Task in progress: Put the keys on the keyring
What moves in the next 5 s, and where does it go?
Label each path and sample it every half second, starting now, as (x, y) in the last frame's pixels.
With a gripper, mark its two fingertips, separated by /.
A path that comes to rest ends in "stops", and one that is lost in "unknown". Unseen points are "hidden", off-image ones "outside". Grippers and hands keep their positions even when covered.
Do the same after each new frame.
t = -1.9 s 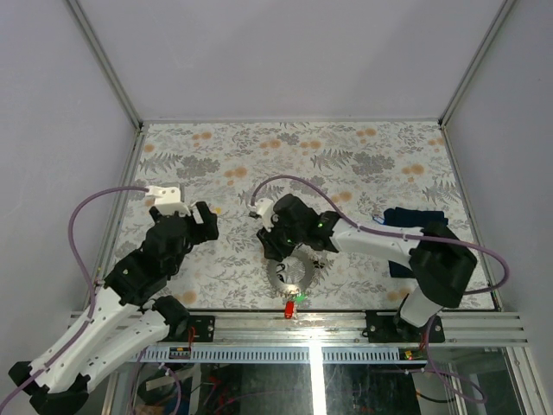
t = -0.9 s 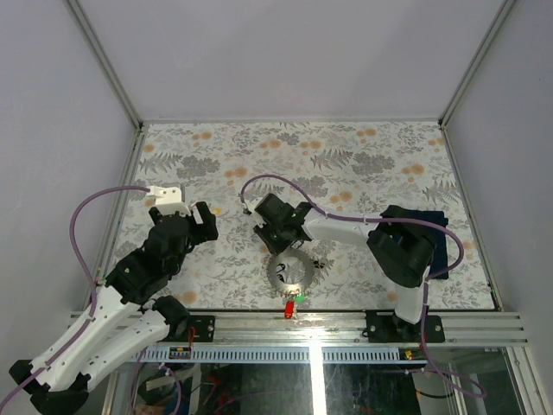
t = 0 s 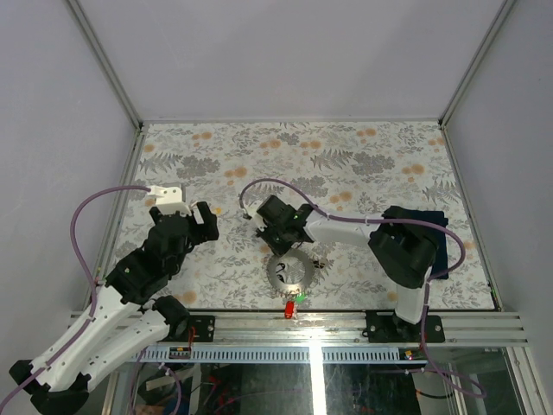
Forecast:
metal keyring disc with tags: (290, 271) (283, 257) (288, 250) (287, 253) (285, 255) (286, 254) (287, 254) (283, 254) stops
robot's left gripper: (186, 218)/(215, 215) (209, 213)/(234, 217) (246, 197)/(263, 214) (260, 213)/(268, 241) (270, 222)/(273, 248) (275, 226)/(277, 240) (279, 227)/(279, 230) (276, 224)/(277, 233) (281, 231)/(280, 246) (281, 233)/(281, 243) (281, 234)/(281, 239)
robot's right gripper: (276, 251)/(276, 251) (277, 243)/(277, 243) (285, 234)/(285, 234) (288, 240)/(288, 240) (286, 241)/(286, 241) (285, 239)/(285, 239) (284, 242)/(284, 242) (285, 241)/(285, 241) (285, 240)/(285, 240) stops

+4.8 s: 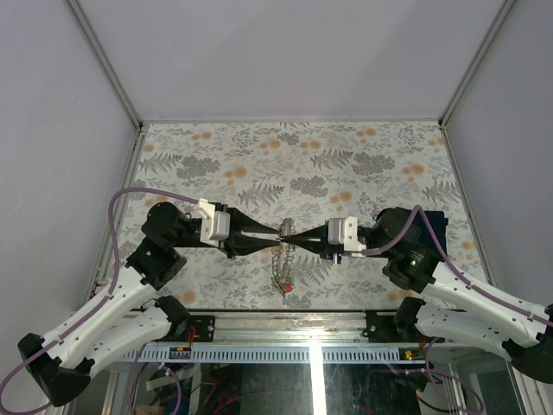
metal keyring disc with tags: (283, 252) (283, 250) (277, 251) (266, 253) (262, 253) (262, 251) (264, 250) (265, 247) (267, 245) (265, 247) (264, 251)
robot's left gripper: (281, 234)/(281, 241) (281, 236)/(281, 236) (276, 235)/(276, 235) (263, 236)/(263, 236) (261, 236)/(261, 237) (261, 238)/(261, 238) (260, 238)/(260, 238) (263, 232)/(263, 235) (270, 231)/(270, 232) (271, 236)/(271, 236) (263, 238)/(264, 238)
robot's right gripper: (282, 238)/(282, 238) (282, 236)/(282, 236) (288, 237)/(289, 230) (283, 231)/(284, 222) (270, 240)/(270, 231) (265, 242)/(265, 235) (264, 240)/(264, 240) (265, 236)/(265, 236) (269, 233)/(269, 233) (267, 237)/(267, 232) (270, 241)/(270, 233)

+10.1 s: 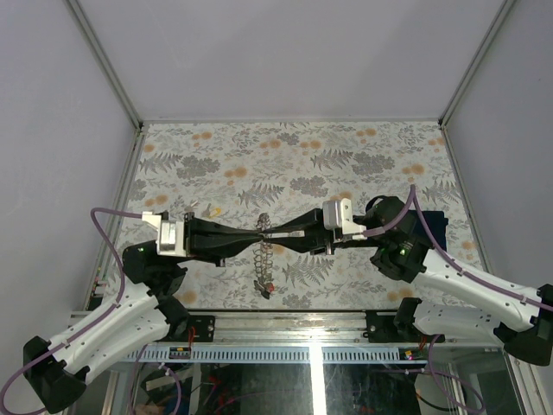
metal keyring disc with tags: (264, 250) (262, 249) (260, 247) (269, 248) (277, 247) (285, 246) (290, 248) (298, 254) (299, 259) (303, 259) (304, 256)
robot's left gripper: (263, 234)/(263, 234) (263, 233)/(263, 233) (263, 233)/(263, 233) (256, 228)/(257, 253) (236, 201)/(249, 227) (240, 199)/(259, 215) (233, 204)/(258, 207) (199, 209)/(218, 206) (204, 212)/(215, 210) (202, 210)/(209, 209) (205, 212)/(207, 211)
robot's right gripper: (263, 238)/(263, 232) (261, 239)/(261, 232) (260, 235)/(260, 235) (270, 233)/(270, 233) (284, 235)/(284, 235) (287, 236)/(287, 236) (295, 235)/(295, 235) (301, 243)/(301, 243) (305, 249)/(305, 249) stops

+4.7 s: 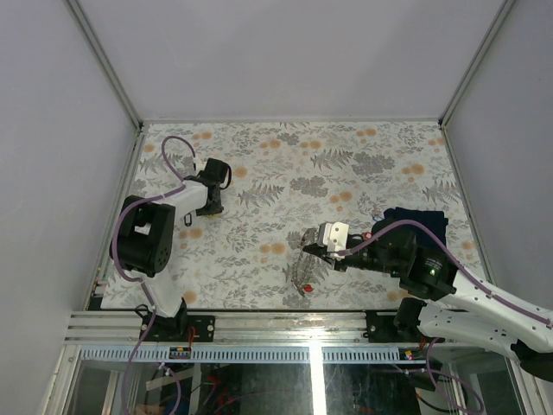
metal keyring disc with tags: (305, 259) (303, 255) (301, 251) (292, 238) (281, 224) (276, 211) (274, 202) stops
key with yellow tag: (212, 212) (216, 208) (220, 204) hidden (250, 199) (259, 200) (266, 201) (266, 202) (269, 200) stops
robot's left gripper: (203, 212)/(209, 210) (206, 211)/(206, 211) (221, 190)/(221, 190) (240, 188)/(241, 188) (247, 183)/(247, 183) (261, 189)/(261, 189) (268, 188)/(268, 188) (264, 182)/(264, 182) (268, 183)/(268, 183) stops
robot's right gripper: (303, 249)/(303, 249) (303, 249)/(303, 249) (305, 240)/(305, 240) (294, 227)/(294, 227) (280, 208)/(280, 208) (273, 195)/(273, 195) (275, 187)/(275, 187) stops

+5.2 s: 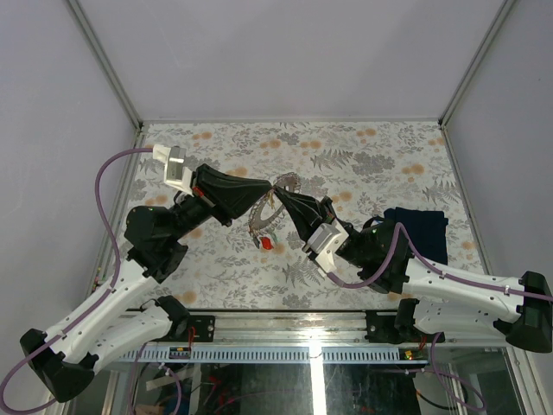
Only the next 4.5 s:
key with yellow tag: (270, 198) (270, 198) (270, 198) (271, 197) (273, 195) (265, 190) (248, 175) (258, 182) (262, 186) (263, 187)
robot's left gripper: (269, 181)/(269, 181) (270, 182)/(270, 182) (268, 179)/(268, 179) (267, 178)/(267, 178) (268, 177)/(268, 177) (257, 169)/(258, 169) (240, 159)/(240, 159) (257, 166)/(257, 166) (262, 173)/(262, 173) (263, 175)/(263, 175)

